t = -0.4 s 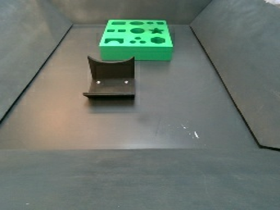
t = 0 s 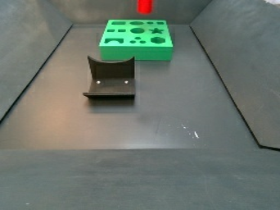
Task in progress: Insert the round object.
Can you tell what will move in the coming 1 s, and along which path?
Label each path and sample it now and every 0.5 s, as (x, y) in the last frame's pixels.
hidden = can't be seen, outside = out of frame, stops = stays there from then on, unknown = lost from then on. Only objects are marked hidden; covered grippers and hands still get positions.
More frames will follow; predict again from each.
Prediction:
red cylinder: (145, 7) (140, 15) (136, 16)

